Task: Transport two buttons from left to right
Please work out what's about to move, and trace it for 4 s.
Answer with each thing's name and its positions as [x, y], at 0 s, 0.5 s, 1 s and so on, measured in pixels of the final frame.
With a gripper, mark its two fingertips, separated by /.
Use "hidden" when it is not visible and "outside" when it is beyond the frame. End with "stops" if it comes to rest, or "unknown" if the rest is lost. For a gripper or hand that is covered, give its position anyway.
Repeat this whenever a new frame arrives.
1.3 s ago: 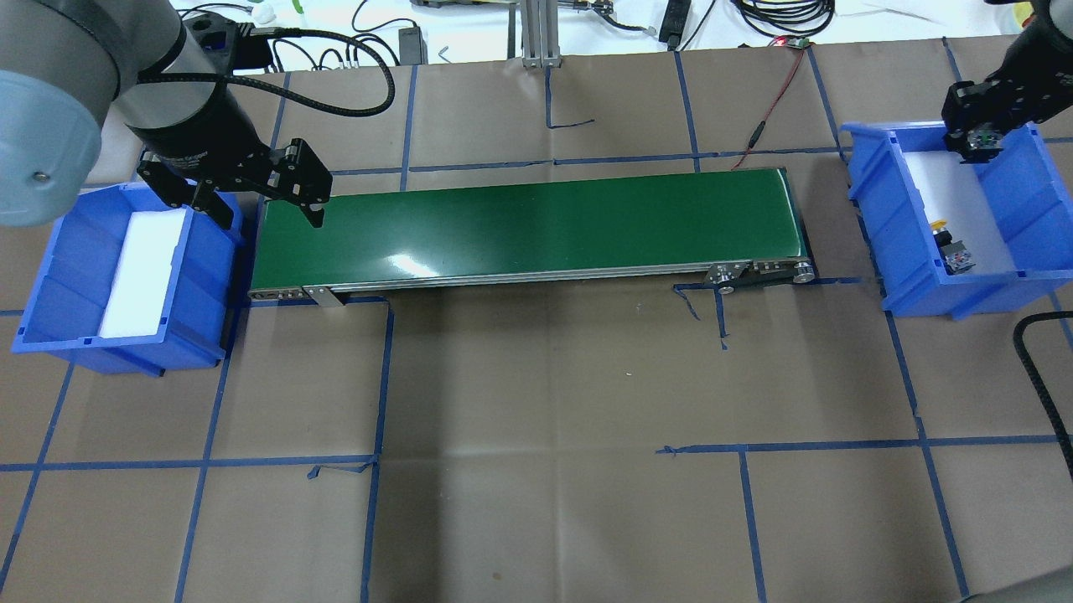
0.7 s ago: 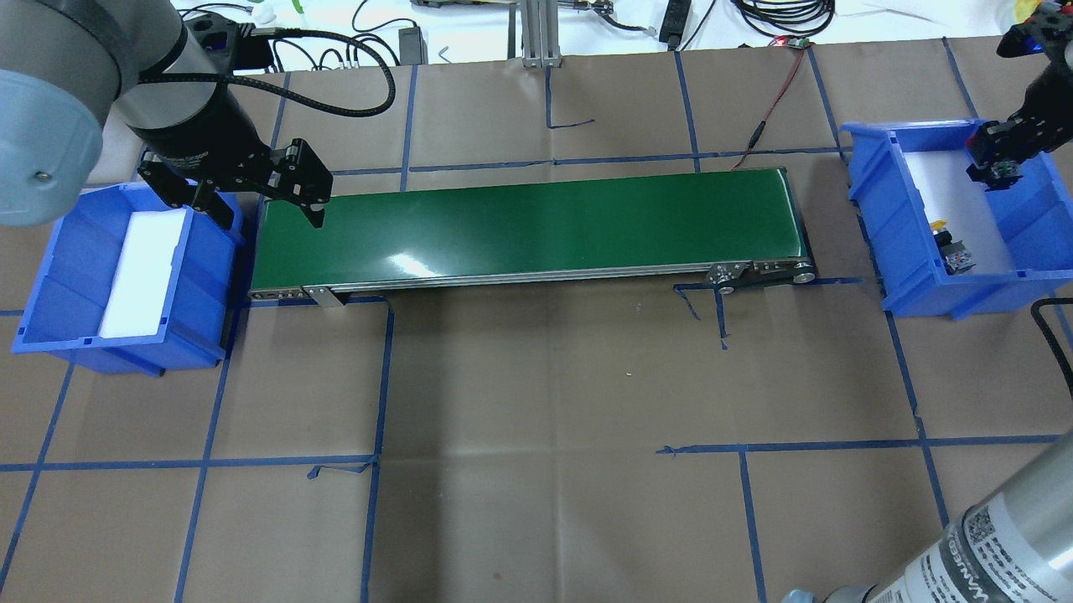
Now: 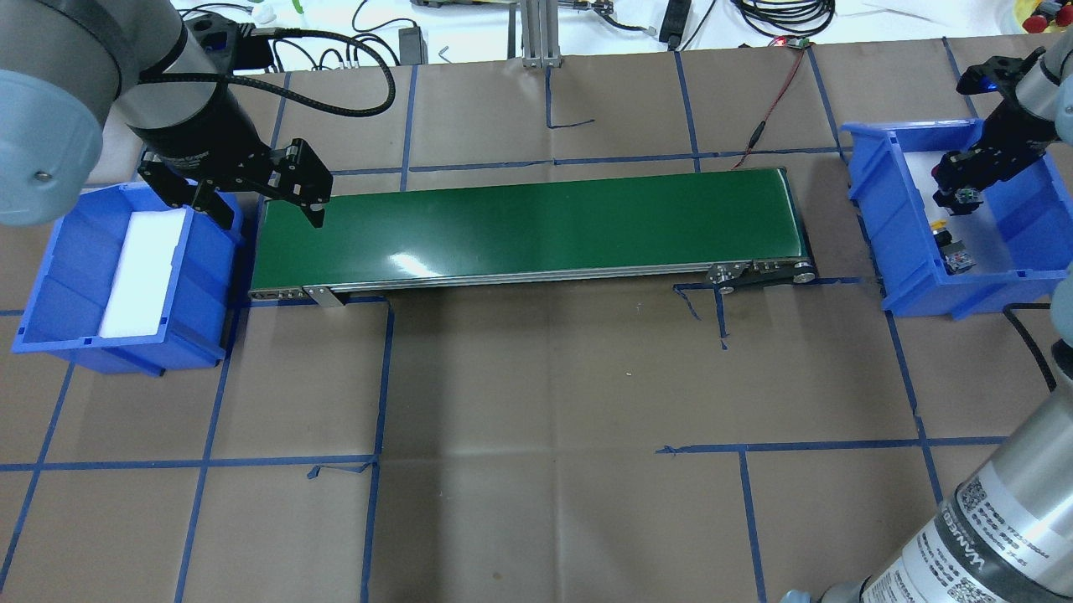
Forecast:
robot's right gripper: [941, 199]/[965, 195] [931, 200]/[953, 196] [920, 194]/[950, 190] [918, 175]/[970, 167] [955, 143]/[1016, 133] [926, 116]/[1007, 121] [781, 145]/[868, 156] [729, 176]/[817, 178] [730, 180]/[817, 181]

